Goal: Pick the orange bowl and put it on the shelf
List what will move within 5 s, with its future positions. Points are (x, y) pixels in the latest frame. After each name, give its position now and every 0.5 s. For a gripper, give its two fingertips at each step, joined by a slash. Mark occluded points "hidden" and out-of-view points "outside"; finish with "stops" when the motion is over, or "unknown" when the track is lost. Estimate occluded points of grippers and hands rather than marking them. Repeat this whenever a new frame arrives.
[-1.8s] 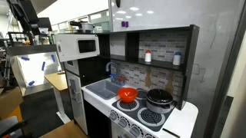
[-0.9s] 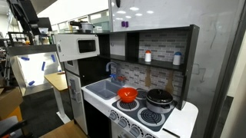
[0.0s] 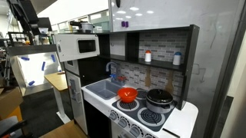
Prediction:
black robot gripper: (37, 35)/(30, 34) (50, 49)/(41, 45) (69, 60)/(60, 54) (74, 62)/(64, 57) (79, 63)/(69, 60) (85, 64)/(75, 62) (101, 66)/(91, 63) (118, 76)/(108, 71) (124, 84)/(114, 77) (129, 91)/(119, 81) (130, 93)/(120, 83)

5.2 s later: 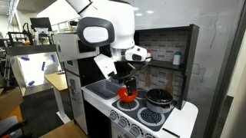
orange bowl: (127, 95) (127, 95) (127, 95) (127, 95) (127, 95) (126, 95) (125, 95) (125, 95) (123, 97) (113, 96) (108, 91)
black robot gripper: (130, 95)/(121, 84) (139, 99)/(130, 89) (139, 103)/(130, 93) (132, 106)/(126, 95) (131, 107)/(126, 95) (130, 104)/(127, 96) (129, 101)/(127, 97) (128, 100)/(127, 97) (128, 102)/(127, 99) (119, 102)/(118, 98) (114, 96)/(113, 93)

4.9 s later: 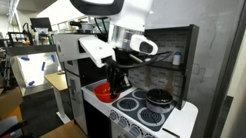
orange bowl: (107, 93) (112, 79) (118, 68) (124, 61) (133, 57) (138, 55) (142, 53) (147, 51) (151, 52) (153, 52) (156, 53)
black robot gripper: (113, 98)/(113, 95) (117, 84)/(116, 81) (119, 73)/(119, 69) (123, 66)/(124, 63) (130, 62)/(131, 59) (135, 60)/(135, 57) (140, 58)/(140, 55) (144, 56)/(145, 53) (149, 56)/(149, 53) (151, 57)/(151, 54) (153, 58)/(154, 55)

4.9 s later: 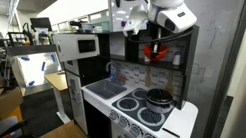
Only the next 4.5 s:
orange bowl: (155, 53) (157, 54) (158, 56) (158, 58) (158, 58) (158, 58) hidden hidden hidden (158, 58)
black robot gripper: (153, 58)/(153, 54) (155, 60)/(155, 57) (156, 62)/(156, 59) (157, 65)/(157, 59) (159, 68)/(158, 60) (160, 75)/(160, 64) (153, 87)/(153, 75) (138, 94)/(136, 80) (121, 95)/(117, 81) (104, 96)/(97, 82)

